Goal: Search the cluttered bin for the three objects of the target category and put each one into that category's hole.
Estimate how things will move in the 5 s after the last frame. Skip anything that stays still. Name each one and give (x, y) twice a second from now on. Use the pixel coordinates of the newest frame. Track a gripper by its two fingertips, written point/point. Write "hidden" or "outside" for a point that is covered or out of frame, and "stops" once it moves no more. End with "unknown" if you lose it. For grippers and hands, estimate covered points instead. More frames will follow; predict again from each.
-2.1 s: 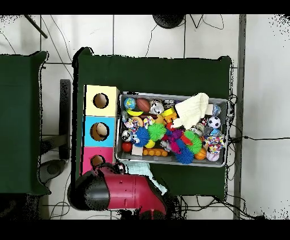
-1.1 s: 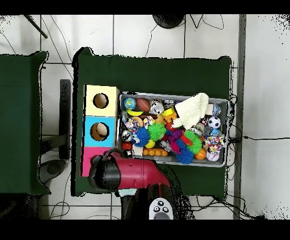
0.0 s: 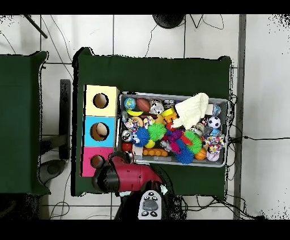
confetti-patterned cloth toy: (132, 124) (132, 124) (132, 124) (132, 124) (132, 124) (132, 124) (132, 124) (132, 123) (133, 122) (135, 116) (135, 113)
gripper: (120, 151)/(129, 149) (122, 142)/(131, 140) (122, 138)/(130, 137) (122, 141)/(130, 139) (124, 144)/(132, 142) (123, 142)/(131, 140) (122, 140)/(130, 138) (121, 138)/(129, 137) (123, 130)/(131, 128) (123, 122)/(132, 121) (123, 120)/(132, 118)

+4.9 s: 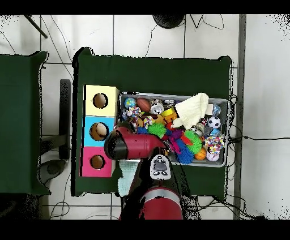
gripper: (123, 121)/(132, 119) (121, 116)/(130, 114) (117, 111)/(126, 110) (110, 114)/(119, 112) (115, 114)/(124, 112) (123, 114)/(132, 113) (131, 113)/(140, 112) (138, 119)/(146, 117) (141, 124)/(149, 123) (139, 122)/(148, 121) (138, 121)/(146, 120)

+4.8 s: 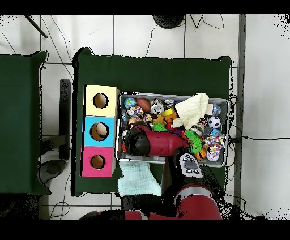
gripper: (138, 122)/(146, 121) (139, 121)/(143, 120) (140, 118)/(140, 118) (137, 115)/(137, 115) (126, 114)/(126, 114) (128, 110)/(132, 108) (128, 110)/(136, 107) (118, 109)/(127, 106) (119, 111)/(127, 108) (121, 113)/(129, 110) (134, 112)/(142, 110)

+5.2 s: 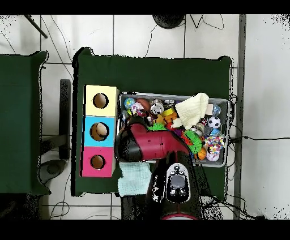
gripper: (140, 112)/(149, 110) (151, 112)/(159, 111) (142, 113)/(151, 111) (134, 114)/(143, 112) (129, 114)/(138, 111) (124, 115)/(132, 112) (121, 117)/(129, 114) (122, 117)/(130, 115) (124, 118)/(132, 115) (132, 111)/(141, 108) (141, 102)/(150, 100)

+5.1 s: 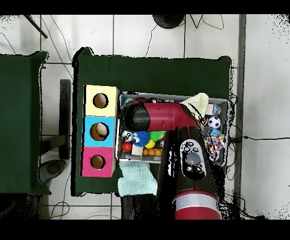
gripper: (141, 101)/(150, 99) (139, 105)/(148, 103) (136, 109)/(144, 107) (136, 109)/(144, 107) (137, 109)/(146, 108) (139, 109)/(139, 109) (137, 112)/(137, 112) (132, 113)/(134, 113) (127, 115)/(135, 115) (126, 114)/(135, 114) (128, 114)/(129, 114)

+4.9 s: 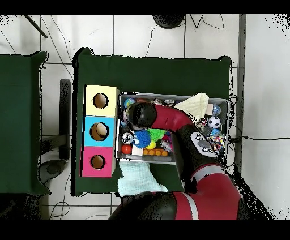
gripper: (127, 114)/(132, 114) (126, 115)/(126, 115) (126, 115)/(126, 115) (118, 114)/(118, 114) (120, 110)/(120, 110) (123, 102)/(123, 102) (128, 98)/(128, 98) (137, 101)/(137, 101) (144, 109)/(144, 109) (144, 115)/(144, 115) (136, 119)/(137, 119)

